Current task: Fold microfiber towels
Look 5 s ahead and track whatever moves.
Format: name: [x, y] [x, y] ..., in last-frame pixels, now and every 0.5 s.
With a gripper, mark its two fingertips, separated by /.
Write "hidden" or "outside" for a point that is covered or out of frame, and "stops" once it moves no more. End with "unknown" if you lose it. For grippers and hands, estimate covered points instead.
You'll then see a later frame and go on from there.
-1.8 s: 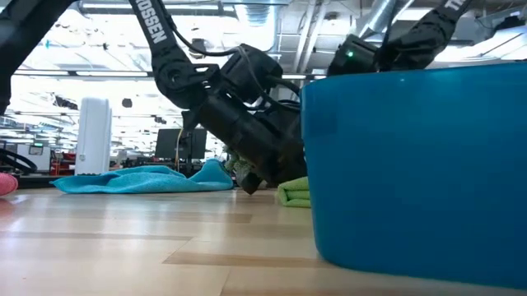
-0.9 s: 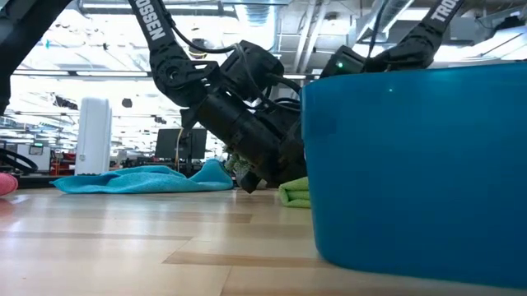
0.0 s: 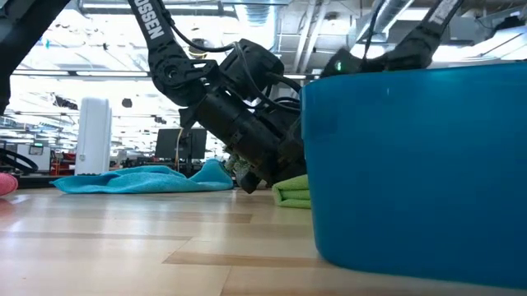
green microfiber towel: [331, 192] [324, 191] [317, 190] [312, 189] [309, 188] [310, 189] [310, 193] [304, 195] [271, 192] [263, 192] [263, 192]
robot's left gripper: [319, 197]/[319, 197] [318, 200]/[318, 200] [318, 199]/[318, 199] [317, 200]/[317, 200] [305, 147]/[305, 147] [303, 173]/[303, 173] [304, 202]/[304, 202] [272, 227]/[272, 227] [240, 182]/[240, 182] [225, 143]/[223, 142] [274, 99]/[288, 88]
robot's right gripper: [315, 194]/[318, 191] [349, 184]/[355, 178] [341, 174]/[343, 172] [396, 190]/[397, 181] [350, 139]/[353, 139] [364, 193]/[365, 187] [362, 199]/[363, 193] [354, 146]/[356, 145] [354, 127]/[357, 128] [357, 128]/[359, 129] [366, 132]/[368, 133]

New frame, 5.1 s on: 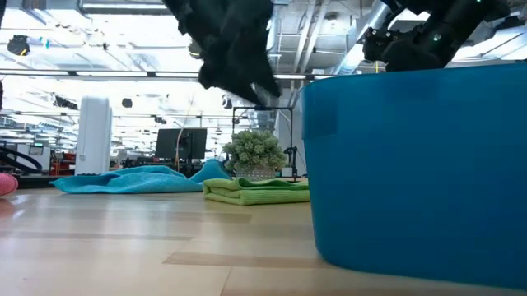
green microfiber towel: [263, 192] [263, 192] [263, 192] [263, 192] [264, 193] [286, 180] [308, 167] [329, 155] [346, 135] [365, 109] [395, 81]
robot's left gripper: [262, 108]/[276, 99] [193, 165]/[227, 151] [206, 185]/[241, 166] [218, 216]/[251, 196] [237, 207]/[238, 206] [276, 180]/[276, 180] [307, 147]/[307, 147] [322, 126]/[322, 126] [340, 99]/[340, 99] [364, 57]/[364, 57] [384, 17]/[384, 17]
robot's right gripper: [369, 133]/[370, 134] [373, 132]/[374, 133] [381, 126]/[380, 126] [382, 123]/[381, 123] [386, 118]/[385, 119] [381, 122]/[382, 121] [383, 124]/[384, 122] [393, 80]/[394, 83] [407, 59]/[408, 65] [411, 55]/[411, 61] [411, 55]/[411, 61]

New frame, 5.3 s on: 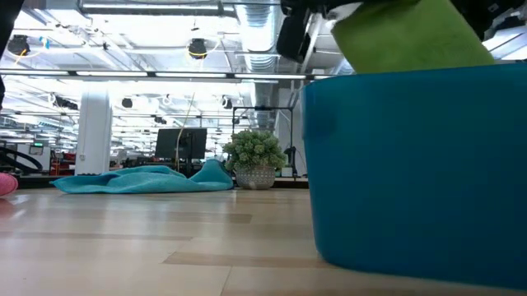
green microfiber towel: [420, 61] [467, 54] [514, 47] [517, 40] [513, 36] [517, 39] [514, 65] hidden hidden hidden hidden
teal plastic bin: [428, 174] [428, 174] [428, 174] [428, 174] [428, 174] [428, 174] [428, 174] [428, 174] [428, 174] [418, 174] [401, 174]
robot's left gripper: outside outside outside outside outside outside outside [525, 94]/[525, 94] [413, 153]/[414, 152] [352, 150]/[395, 114] [256, 24]/outside
robot's right gripper: [411, 55]/[411, 61] [411, 54]/[412, 61] [421, 37]/[421, 47] [427, 29]/[426, 40] [427, 29]/[427, 39] [427, 19]/[427, 30] [427, 15]/[426, 27] [427, 15]/[426, 27] [427, 15]/[426, 27] [429, 20]/[428, 31] [429, 22]/[429, 33]

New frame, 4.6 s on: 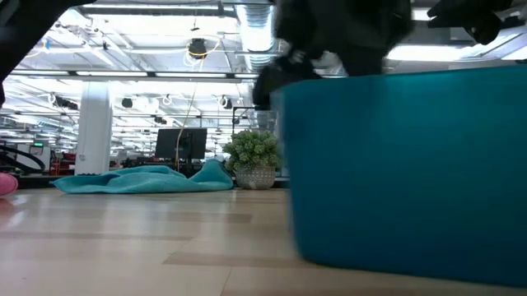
light blue microfiber towel: [148, 180] [148, 180] [148, 180] [148, 180] [148, 180] [150, 180] [158, 177] [152, 167] [122, 160] [97, 157] [100, 160]
teal plastic bin: [415, 174] [397, 174] stops
robot's left gripper: [325, 142]/[367, 104] [240, 13]/outside [156, 76]/[171, 78] [63, 147]/[82, 155] [50, 183]/[69, 190] [70, 190]/[71, 190] [96, 169]/[96, 169] [126, 114]/[126, 114] [57, 98]/[57, 98] outside [14, 93]/[14, 93]
robot's right gripper: [429, 20]/[428, 31] [429, 22]/[429, 33] [431, 22]/[430, 33] [431, 22]/[430, 33] [431, 21]/[429, 33] [431, 21]/[429, 33] [418, 23]/[417, 34] [346, 60]/[346, 64] [238, 87]/[242, 89] [139, 127]/[147, 123] [90, 161]/[100, 152]

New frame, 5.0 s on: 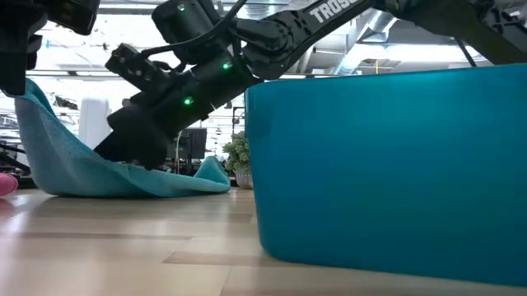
light blue microfiber towel: [100, 160] [103, 154] [105, 148] [109, 142] [113, 135] [190, 98] [232, 84] [228, 95] [219, 104] [215, 103] [210, 108]
robot's left gripper: [14, 93]/[14, 93] [28, 91]/[28, 91] [46, 59]/[46, 59] [1, 48]/[1, 48] outside [108, 32]/[108, 32] [162, 9]/[162, 9] [165, 17]/[165, 17] [161, 29]/[161, 29] [162, 28]/[162, 28] [150, 30]/[150, 30]
robot's right gripper: [90, 161]/[100, 152] [91, 159]/[101, 150] [104, 183]/[114, 172] [131, 184]/[137, 176] [148, 110]/[148, 109] [230, 43]/[230, 43] [278, 16]/[278, 16] [283, 13]/[283, 13] [265, 38]/[265, 38] [262, 35]/[262, 35] [253, 42]/[253, 43]

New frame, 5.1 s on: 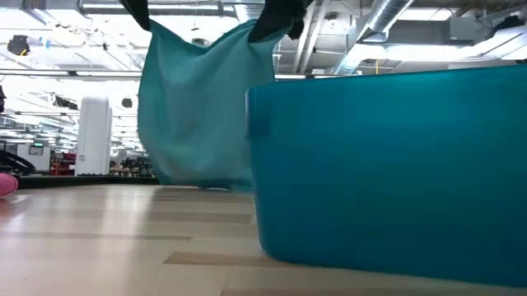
light blue microfiber towel: [209, 109] [186, 122] [175, 146] [186, 136] [170, 147] [171, 152] [171, 156] [171, 164] [168, 169] [167, 171] [167, 178]
robot's left gripper: [148, 29]/[148, 29] [106, 52]/[106, 52] [112, 93]/[112, 93] [95, 91]/[95, 91] [99, 90]/[99, 90] [114, 101]/[114, 101] [114, 102]/[114, 102] [110, 122]/[110, 122] [125, 121]/[125, 121] [132, 122]/[132, 122] [123, 140]/[123, 140]
robot's right gripper: [252, 44]/[252, 45] [247, 61]/[247, 62] [258, 121]/[259, 122] [261, 86]/[261, 88] [262, 132]/[263, 134] [268, 151]/[268, 153] [266, 149]/[266, 150] [262, 160]/[263, 161] [263, 187]/[265, 188] [265, 185]/[269, 185] [265, 185]/[270, 185]

